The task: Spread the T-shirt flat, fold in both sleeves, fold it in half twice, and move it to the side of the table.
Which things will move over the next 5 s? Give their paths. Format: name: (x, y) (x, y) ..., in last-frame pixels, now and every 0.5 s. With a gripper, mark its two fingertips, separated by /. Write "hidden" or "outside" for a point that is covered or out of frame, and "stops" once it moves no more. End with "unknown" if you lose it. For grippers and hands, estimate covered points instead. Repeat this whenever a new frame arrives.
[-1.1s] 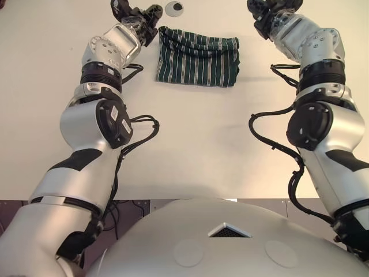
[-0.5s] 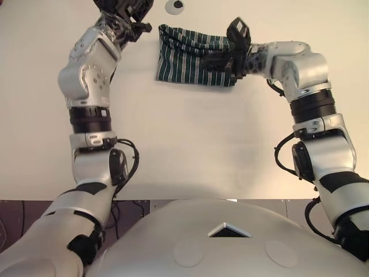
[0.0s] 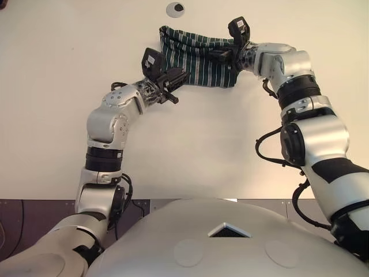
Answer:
green striped T-shirt: (198, 59) (199, 57) (199, 57) (194, 71) (187, 110) (183, 115) (182, 114) (191, 98) (195, 88) (197, 80) (214, 77)
left gripper: (185, 69)/(190, 74) (186, 65)/(191, 69) (183, 73)/(188, 78) (177, 93)/(184, 100) (169, 133)/(173, 141) (162, 132)/(166, 140) (160, 128)/(164, 135) (161, 124)/(166, 132) (159, 116)/(165, 124) (156, 112)/(163, 119) (155, 111)/(162, 118)
right gripper: (205, 57)/(206, 53) (224, 33)/(226, 30) (209, 29)/(213, 23) (206, 38)/(211, 30) (206, 76)/(207, 67) (205, 100)/(208, 90) (205, 105)/(207, 101) (211, 81)/(213, 79) (214, 52)/(217, 47) (209, 59)/(212, 54) (220, 73)/(221, 68)

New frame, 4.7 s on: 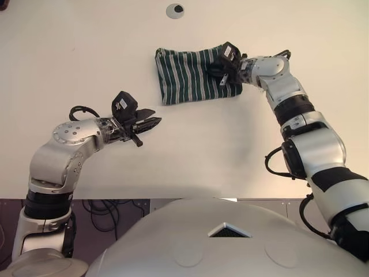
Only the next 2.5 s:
green striped T-shirt: (198, 75) (225, 78) (252, 81) (260, 81) (265, 80) (265, 80)
left gripper: (156, 111)/(162, 118) (155, 111)/(161, 117) (154, 110)/(160, 116) (151, 102)/(158, 108) (148, 92)/(156, 98) (131, 65)/(141, 66)
right gripper: (206, 71)/(208, 68) (230, 74)/(230, 69) (253, 76)/(252, 71) (275, 56)/(278, 52) (296, 31)/(305, 29) (280, 38)/(288, 36)

